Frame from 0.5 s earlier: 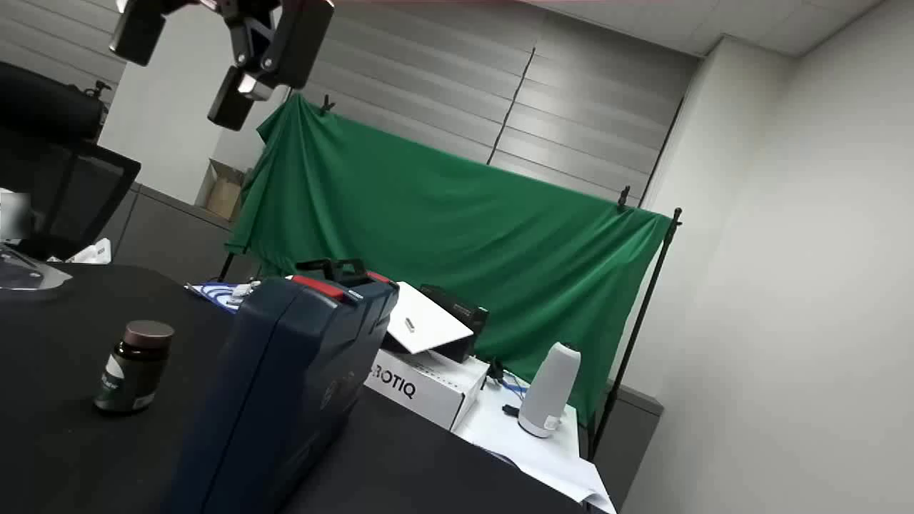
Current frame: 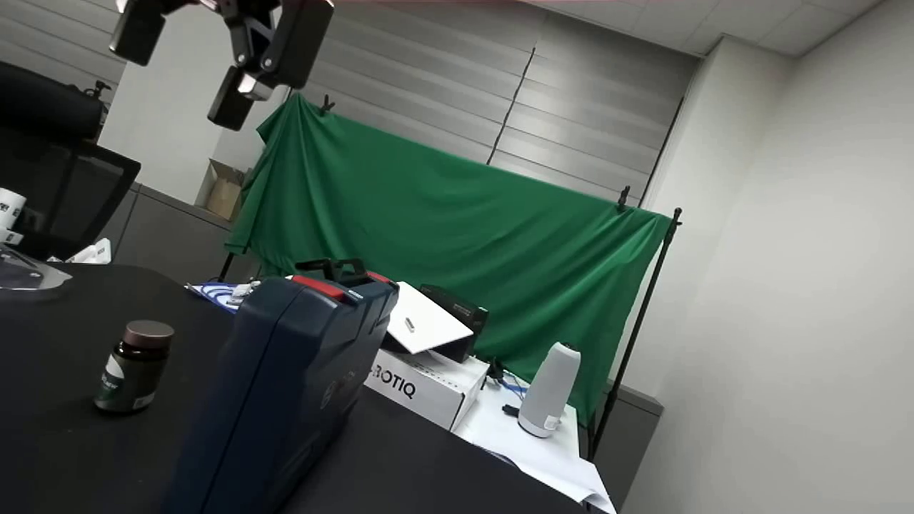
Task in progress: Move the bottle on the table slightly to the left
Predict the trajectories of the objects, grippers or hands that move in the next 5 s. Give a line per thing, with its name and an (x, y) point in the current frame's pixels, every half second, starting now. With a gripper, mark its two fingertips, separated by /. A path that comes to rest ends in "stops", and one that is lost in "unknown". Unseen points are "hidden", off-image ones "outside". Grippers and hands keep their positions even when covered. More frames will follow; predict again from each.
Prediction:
dark pill bottle with brown cap: (134, 367) (134, 367) (134, 367) (134, 367) (134, 367) (134, 367) (134, 367) (134, 367) (134, 367) (141, 358) (153, 342)
black two-finger gripper: (130, 59)/(224, 126) (147, 110)/(236, 161) (165, 162)/(249, 197) (178, 207)/(255, 231) (175, 224)/(244, 252) (169, 235)/(238, 260) (151, 262)/(221, 282) (135, 287)/(204, 305) (119, 311)/(187, 328) (122, 315)/(183, 330) (137, 305)/(189, 317)

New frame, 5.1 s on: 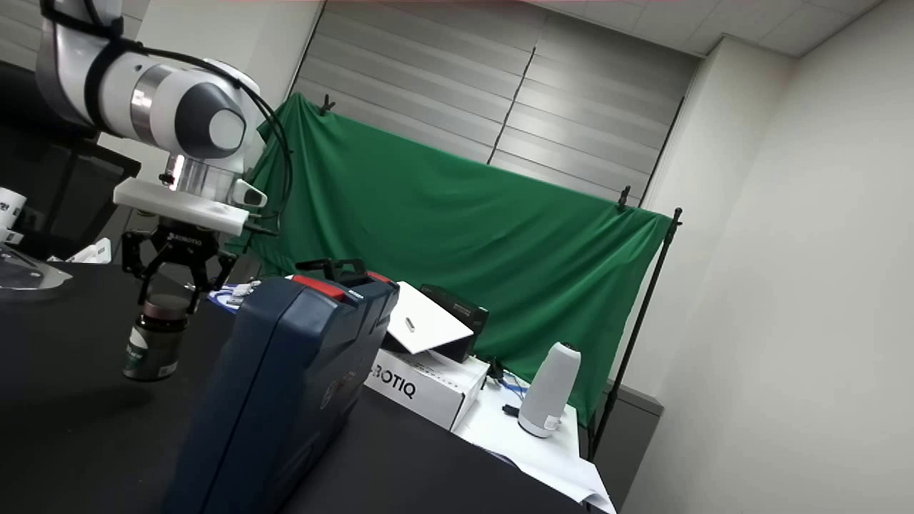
dark pill bottle with brown cap: (156, 338) (136, 302) (117, 267) (103, 245) (101, 251) (98, 256) (87, 254) (71, 247) (61, 247) (53, 252) (52, 254)
black two-finger gripper: (141, 303)/(190, 314) (121, 269)/(168, 279) (100, 236)/(146, 243) (85, 216)/(130, 222) (83, 222)/(127, 228) (81, 228)/(124, 234) (70, 227)/(113, 234) (55, 223)/(99, 231) (46, 224)/(90, 233) (39, 227)/(85, 238) (24, 225)/(89, 242)

